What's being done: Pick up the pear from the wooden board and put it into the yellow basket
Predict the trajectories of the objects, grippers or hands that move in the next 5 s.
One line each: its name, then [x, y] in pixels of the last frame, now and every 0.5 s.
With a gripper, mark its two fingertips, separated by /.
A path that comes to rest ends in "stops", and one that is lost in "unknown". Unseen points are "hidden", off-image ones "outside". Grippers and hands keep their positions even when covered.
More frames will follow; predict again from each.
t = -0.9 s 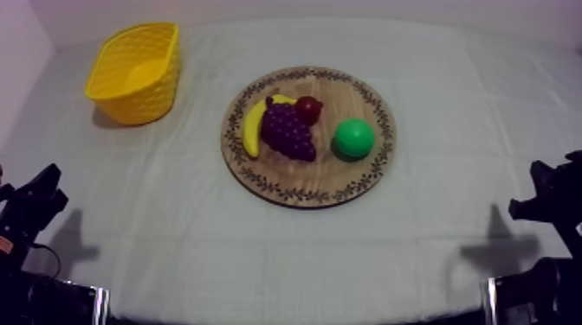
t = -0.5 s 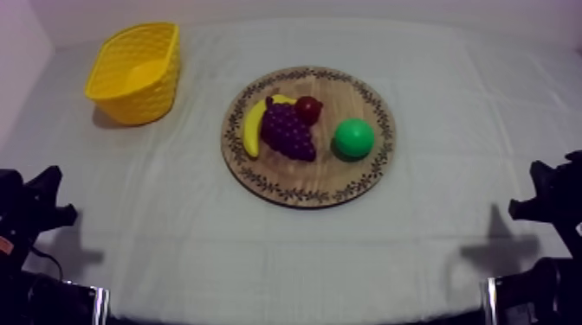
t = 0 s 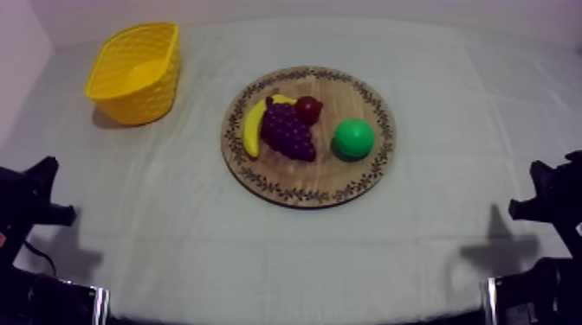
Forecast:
green pear: [354, 138] [354, 138] [354, 138] [354, 138] [354, 138] [354, 138] [354, 138] [350, 127] [347, 117] [318, 90] [197, 23]
robot's left gripper: [54, 163]/[55, 163] [61, 64]/[61, 64] outside [312, 56]/[312, 56] [293, 103]/[313, 111] [277, 107]/[344, 130] [286, 115]/[349, 131] [305, 122]/[361, 130] [330, 139]/[370, 145] [306, 94]/[346, 96] [167, 33]/[204, 24]

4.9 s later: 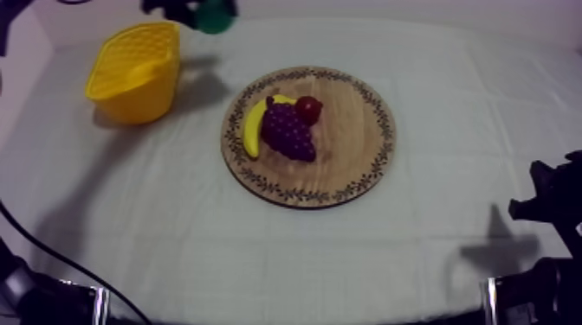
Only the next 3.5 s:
green pear: [214, 15] [129, 51] [131, 75] [131, 93] [127, 100] stops
robot's left gripper: [193, 34]/[233, 26] [117, 67]/[149, 57] [114, 86]/[146, 76] [111, 78]/[134, 71] [101, 78]/[102, 78] [70, 136]/[70, 136] [66, 187]/[66, 187] [64, 181]/[64, 181]

